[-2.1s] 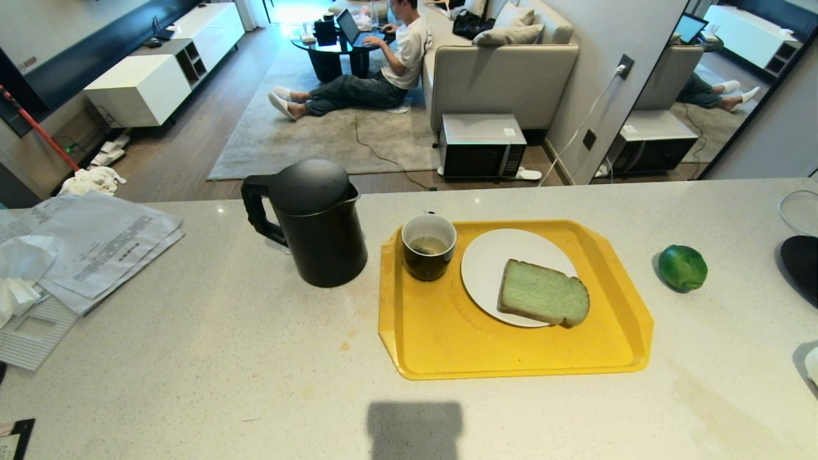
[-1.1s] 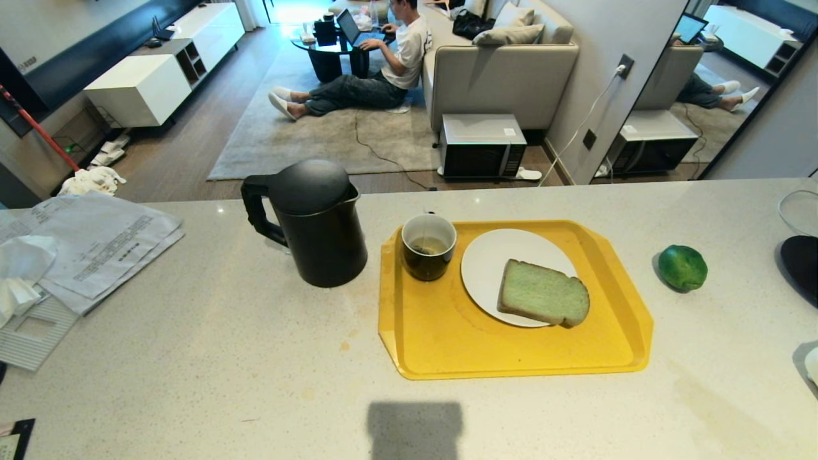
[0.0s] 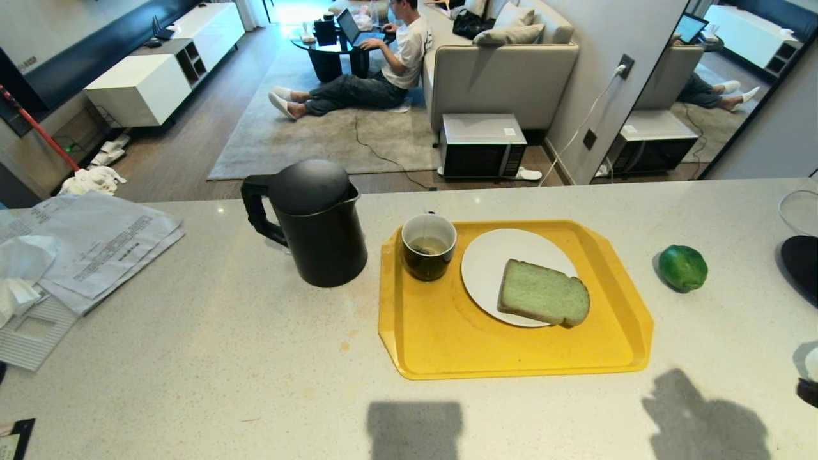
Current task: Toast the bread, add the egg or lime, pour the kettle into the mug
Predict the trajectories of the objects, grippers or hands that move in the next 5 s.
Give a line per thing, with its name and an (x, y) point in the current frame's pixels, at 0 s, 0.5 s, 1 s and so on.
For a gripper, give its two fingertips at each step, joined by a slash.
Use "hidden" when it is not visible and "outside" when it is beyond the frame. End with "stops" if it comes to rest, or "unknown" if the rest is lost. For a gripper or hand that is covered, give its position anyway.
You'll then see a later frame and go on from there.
robot's right gripper: (805, 384)/(806, 384) (652, 320)/(653, 321) (622, 313)/(623, 313) (604, 327)/(605, 328) (640, 292)/(640, 293) (638, 286)/(658, 299) (608, 276)/(634, 300) (593, 290)/(621, 313) (579, 295)/(608, 319) (565, 287)/(592, 317) (561, 288)/(587, 319)

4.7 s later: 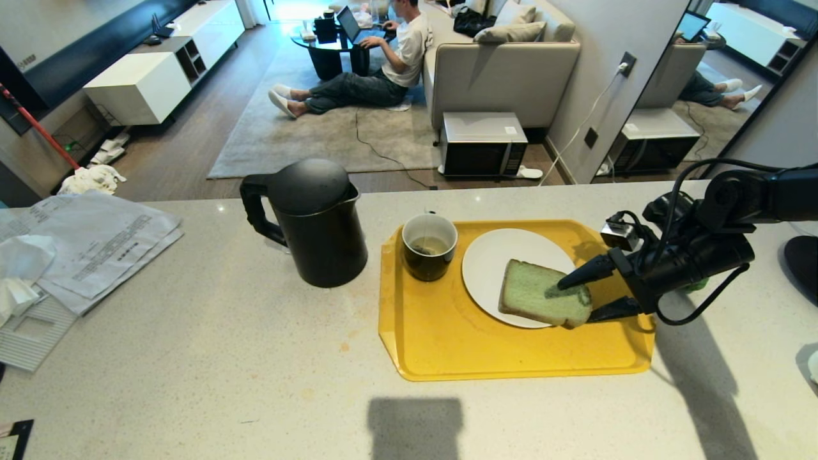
green bread slice: (544, 294) (544, 294) (541, 291) (545, 283) (582, 231) (651, 175) (715, 140) (745, 121) (754, 113) (761, 108) (762, 104)
robot's right gripper: (562, 286)/(588, 316) (561, 290)/(587, 320) (569, 301)/(579, 313) (583, 297)/(584, 298) (615, 240)/(616, 241) (689, 191)/(690, 192) (771, 163)/(773, 162) (809, 148)/(811, 148) outside outside outside

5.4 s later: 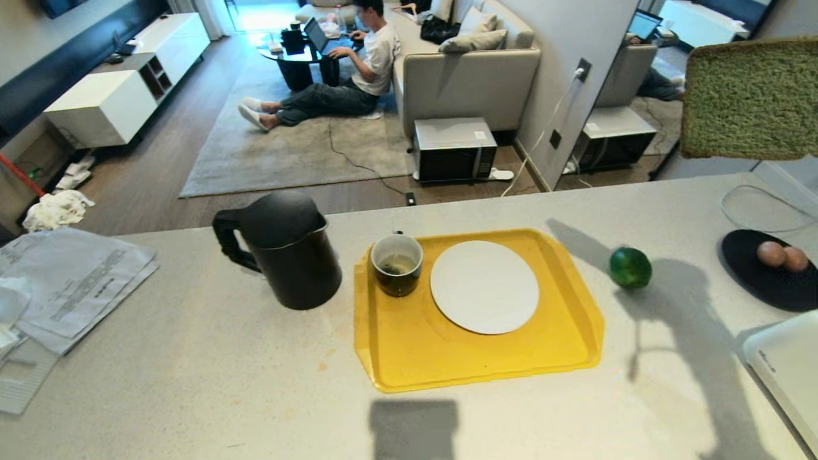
green bread slice: (763, 100) (769, 97) (763, 102) (748, 138) (732, 179) (714, 204) (707, 204) (695, 205) (679, 210) (663, 214) (650, 219)
black toaster lever: hidden (810, 346) (733, 303) (721, 295) stops
robot's right gripper: outside outside outside (813, 149)/(815, 148) (786, 192)/(787, 191) (765, 217)/(767, 216) (755, 210)/(756, 209) (751, 222)/(753, 221) (749, 226)/(750, 225) (742, 232)/(750, 227) (730, 239)/(759, 216)

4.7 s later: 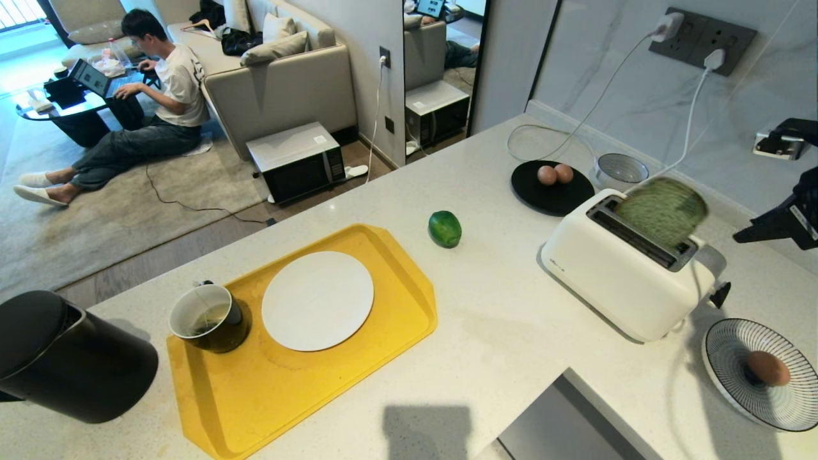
green bread slice: (658, 216) (648, 220) (648, 220) (648, 220) (648, 220) (647, 221) (644, 226) (641, 230) stops
black toaster lever: (720, 294) (720, 294) (720, 294) (720, 294) (720, 295) (717, 297) (711, 301) (705, 306) (700, 309) stops
robot's right gripper: (737, 236)/(753, 223) (728, 240)/(761, 214) (742, 240)/(760, 227) (749, 264)/(749, 263) (740, 282)/(741, 282) (727, 292)/(727, 291) (715, 296)/(715, 295) (706, 299)/(706, 298) (702, 301)/(702, 301) stops

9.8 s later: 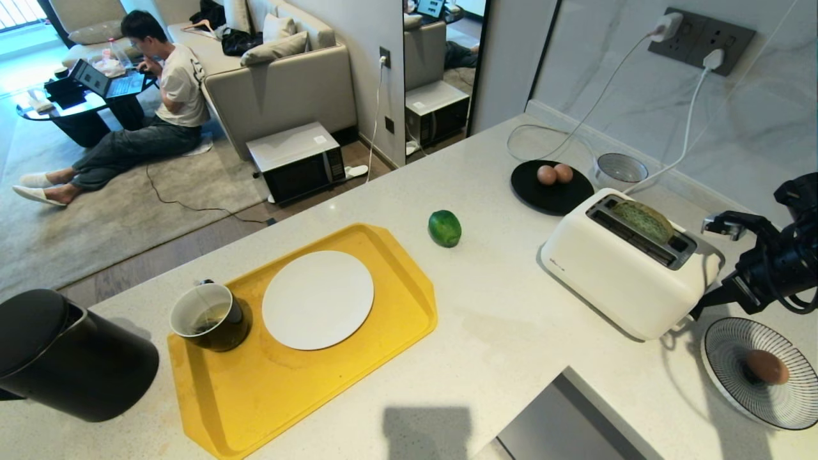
green bread slice: (638, 234) (642, 227) (646, 221) (647, 220) (647, 220) (647, 220) (647, 220) (646, 220) (646, 220) (653, 214) (663, 206)
black toaster lever: (697, 310) (707, 303) (717, 295) stops
robot's right gripper: (698, 298)/(699, 298) (700, 296)/(700, 295) (722, 277)/(723, 277) (759, 249)/(760, 248) (743, 214)/(759, 202) (698, 216)/(723, 190) (676, 225)/(702, 192) (663, 236)/(691, 202) (654, 230)/(683, 196) (659, 223)/(677, 204) (676, 209)/(677, 208)

